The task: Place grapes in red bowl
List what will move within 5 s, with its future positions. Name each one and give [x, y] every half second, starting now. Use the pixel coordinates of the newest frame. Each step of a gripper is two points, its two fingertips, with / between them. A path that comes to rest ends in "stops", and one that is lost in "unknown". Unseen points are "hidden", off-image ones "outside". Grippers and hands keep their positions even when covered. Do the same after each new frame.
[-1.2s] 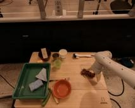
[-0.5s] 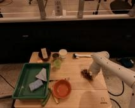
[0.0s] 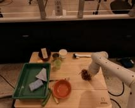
bunch of purple grapes: [86, 75] [85, 76] [84, 77] [84, 78] [83, 78] [82, 79] [81, 80] [80, 81] [80, 82] [79, 83] [78, 84]
robot's right gripper: [88, 77]/[87, 76] [89, 75]/[88, 75] [91, 71]/[90, 70] [93, 67]/[92, 67] [91, 69]/[91, 69] [90, 71]/[89, 71] [88, 73]/[87, 73] [85, 75]/[84, 75] [81, 78]/[80, 77] [76, 80]/[75, 80] [74, 82]/[73, 82]

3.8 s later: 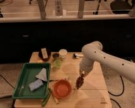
bunch of purple grapes: [80, 82] [79, 83] [78, 84] [77, 85] [76, 86] [76, 87] [75, 88] [74, 89] [73, 90] stops
robot's right gripper: [82, 77]/[81, 76] [78, 79]/[77, 79] [75, 82]/[74, 81] [74, 83]/[73, 83] [73, 84]/[72, 84] [72, 85]/[71, 85] stops

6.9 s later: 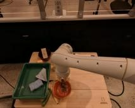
bunch of purple grapes: [63, 86] [61, 86] [62, 86] [62, 86] [63, 87] [64, 89] [65, 91] stops
robot's right gripper: [63, 82]/[62, 82] [61, 82]/[60, 82] [61, 82]/[60, 82] [62, 82]/[60, 82] [67, 82]/[55, 83] [70, 82]/[53, 82] [70, 81]/[54, 80] [69, 79]/[52, 78] stops

